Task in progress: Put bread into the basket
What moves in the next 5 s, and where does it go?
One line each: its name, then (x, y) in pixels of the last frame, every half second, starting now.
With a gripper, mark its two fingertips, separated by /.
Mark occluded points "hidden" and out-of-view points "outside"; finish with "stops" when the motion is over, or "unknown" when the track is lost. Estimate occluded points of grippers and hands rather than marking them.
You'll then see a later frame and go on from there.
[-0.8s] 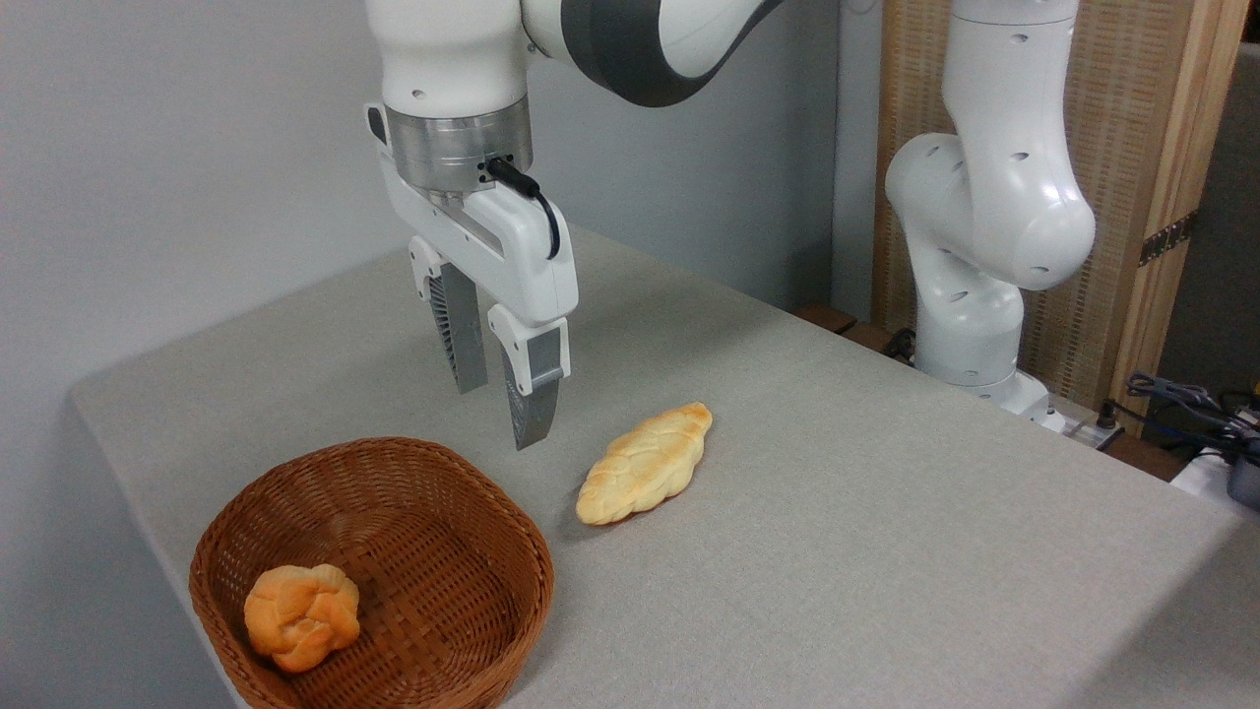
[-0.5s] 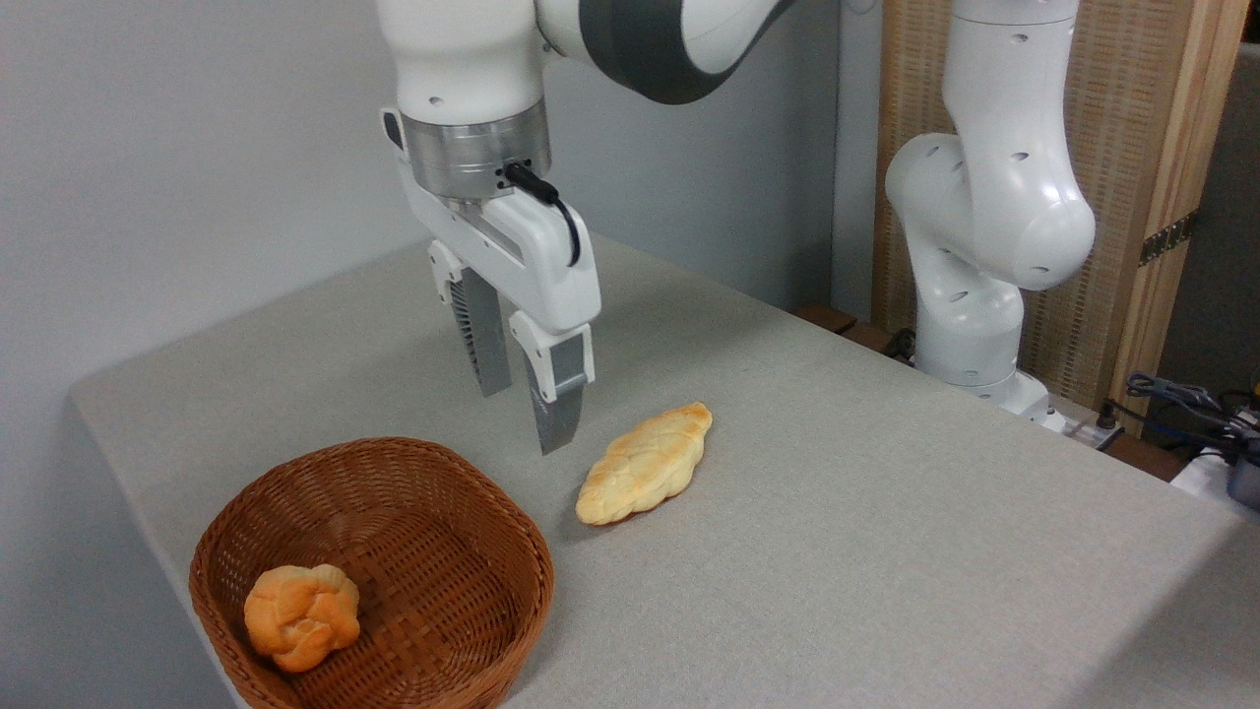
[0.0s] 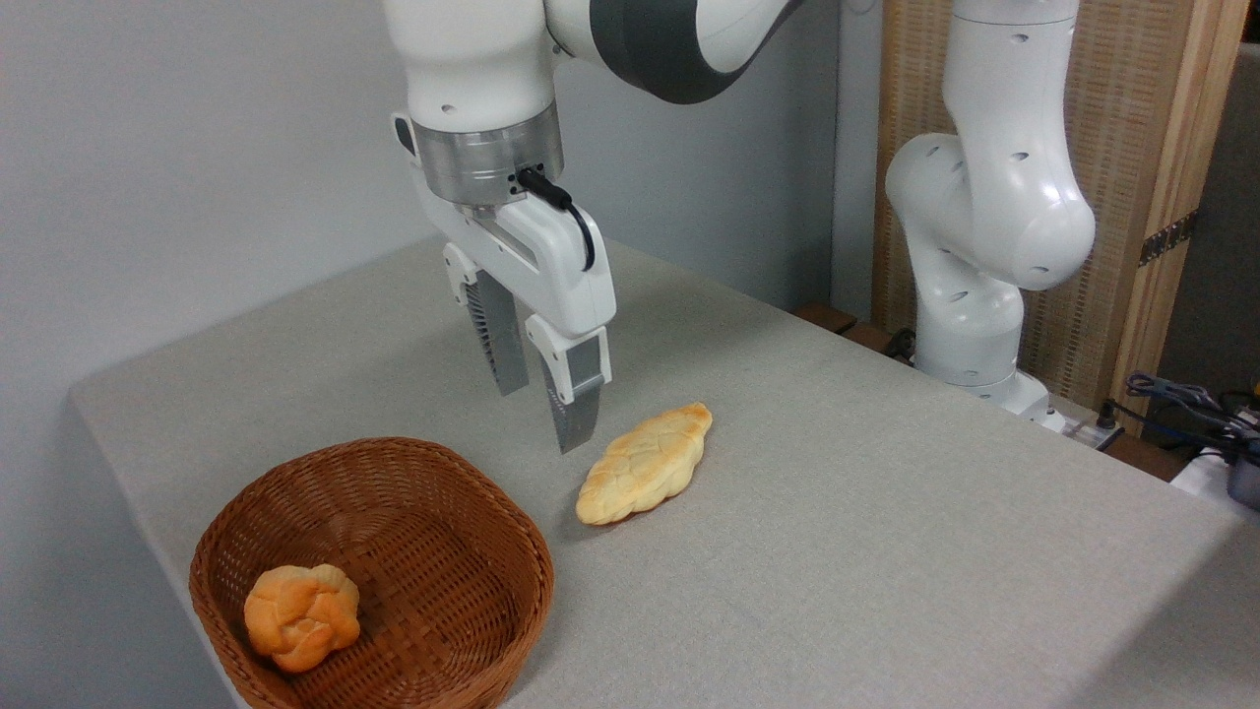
long pale bread loaf: (646, 465) (646, 465) (646, 465) (643, 465) (635, 459) (628, 455) (630, 455) (626, 453) (583, 441) (532, 430) (447, 427)
robot gripper: (514, 392)/(575, 447) (566, 417)/(635, 465) (600, 439)/(675, 481) (601, 460)/(677, 496) (591, 468)/(662, 502) (585, 469)/(644, 502) (587, 469)/(634, 492) (587, 471)/(618, 488) (543, 453)/(573, 471) (491, 438)/(521, 455) (405, 436)/(439, 453)

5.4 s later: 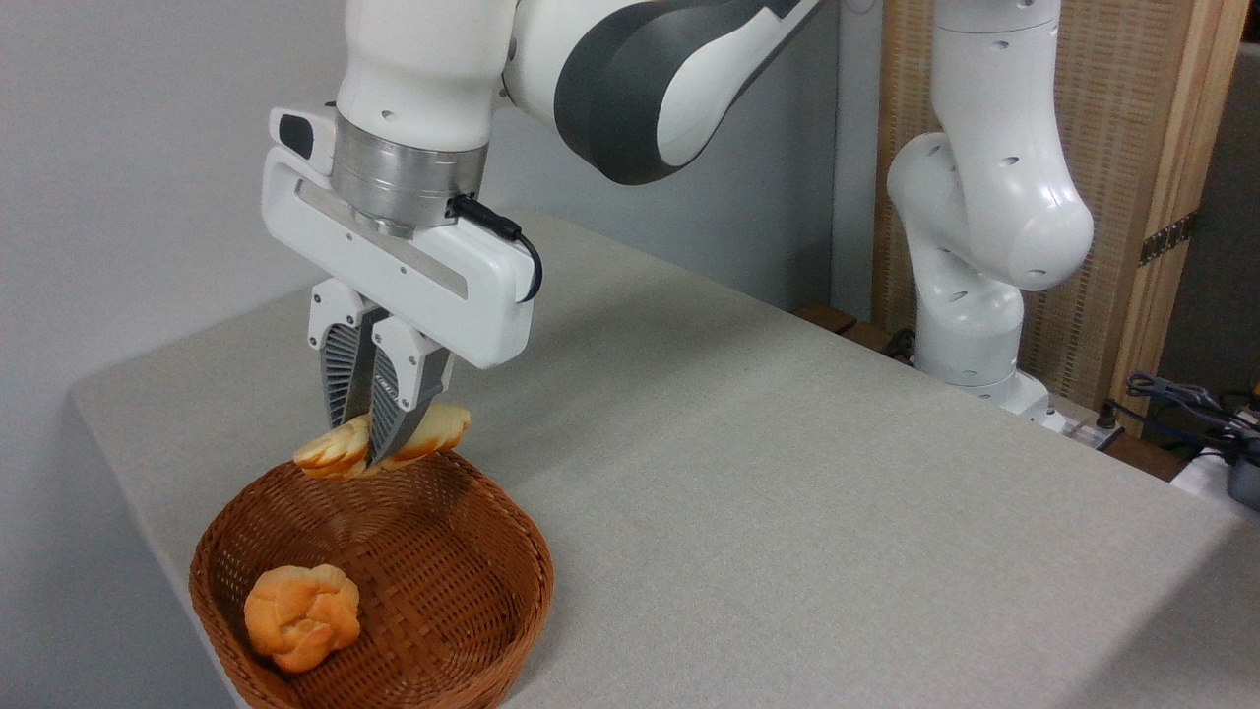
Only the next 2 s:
long pale bread loaf: (382, 441) (388, 524) (386, 563) (385, 603) (384, 626)
robot gripper: (339, 449)/(374, 467) (319, 433)/(388, 477) (381, 424)/(447, 474) (443, 415)/(506, 471) (480, 410)/(541, 469)

